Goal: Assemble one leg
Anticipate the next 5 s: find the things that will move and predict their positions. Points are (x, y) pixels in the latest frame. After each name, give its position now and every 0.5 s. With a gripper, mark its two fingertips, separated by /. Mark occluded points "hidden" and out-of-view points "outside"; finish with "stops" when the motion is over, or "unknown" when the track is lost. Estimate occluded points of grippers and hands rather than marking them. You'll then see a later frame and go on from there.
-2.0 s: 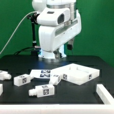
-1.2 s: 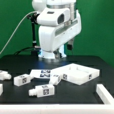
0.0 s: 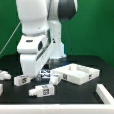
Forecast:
white table leg: (43, 91) (43, 91) (43, 91) (43, 90) (38, 89) (26, 89) (27, 89) stops
gripper: (40, 79)/(46, 69) (35, 83)/(39, 74) (35, 86)/(38, 78) (45, 94)/(47, 85) (44, 92)/(45, 87) (28, 92)/(30, 88) (30, 89)/(33, 85) (43, 76)/(50, 70) (46, 75)/(55, 70) (58, 73)/(67, 69) (62, 74)/(72, 70)

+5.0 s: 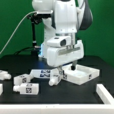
white square tabletop: (76, 73) (76, 73) (77, 73) (77, 72) (78, 71) (75, 61) (75, 62) (72, 73) (74, 80) (77, 87) (78, 91)
gripper: (62, 74)/(72, 70) (65, 80)/(74, 76) (68, 79)/(70, 78) (65, 75)/(66, 75) (63, 75)/(64, 74) (56, 65)/(57, 65) (55, 65)/(56, 65) (50, 76)/(51, 75) (51, 80)/(52, 80) (53, 91)/(55, 91) (53, 95)/(55, 95)

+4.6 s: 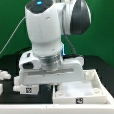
white square tabletop: (78, 88) (78, 91) (79, 94) (79, 97) stops
gripper: (53, 91)/(55, 91) (53, 97)/(55, 97) (53, 99)/(55, 99) (52, 99)/(57, 99) (45, 99)/(64, 97) (53, 83)/(73, 82) (53, 84)/(72, 82) (37, 71)/(56, 72) (33, 68)/(52, 68) (12, 63)/(28, 65) (7, 67)/(22, 71)

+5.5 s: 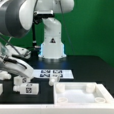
white table leg: (23, 80) (23, 80) (23, 80) (25, 78) (35, 71) (45, 64) (71, 61) (84, 64) (94, 67) (98, 74) (98, 79)
gripper: (9, 71)/(23, 75) (14, 75)/(26, 79) (13, 75)/(25, 80) (17, 76)/(22, 78) (36, 58)/(42, 59) (39, 58)/(46, 59) (63, 56)/(72, 56) (70, 57)/(79, 57) (86, 57)/(96, 57) (93, 66)/(103, 66) (92, 71)/(102, 71)

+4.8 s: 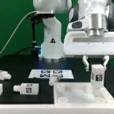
white table leg: (98, 78) (99, 81) (100, 84) (101, 86) (102, 88) (102, 90) (102, 90) (102, 90) (102, 90) (101, 90) (100, 90)
gripper: (92, 70)/(101, 70) (93, 75)/(102, 75) (94, 76)/(103, 76) (95, 82)/(104, 82) (96, 82)/(105, 82) (91, 81)/(111, 81) (96, 74)/outside (88, 79)/(110, 79) (91, 85)/(111, 87) (96, 85)/(106, 87) (96, 86)/(104, 89)

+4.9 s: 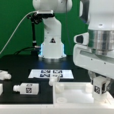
gripper: (96, 86)/(104, 89) (98, 86)/(101, 89) (93, 83)/(108, 90) (89, 84)/(111, 89) (89, 87)/(109, 88) (94, 87)/(104, 89) (99, 87)/(104, 90) (99, 86)/(104, 92) (92, 86)/(112, 92) (89, 88)/(111, 90) (95, 88)/(105, 90)

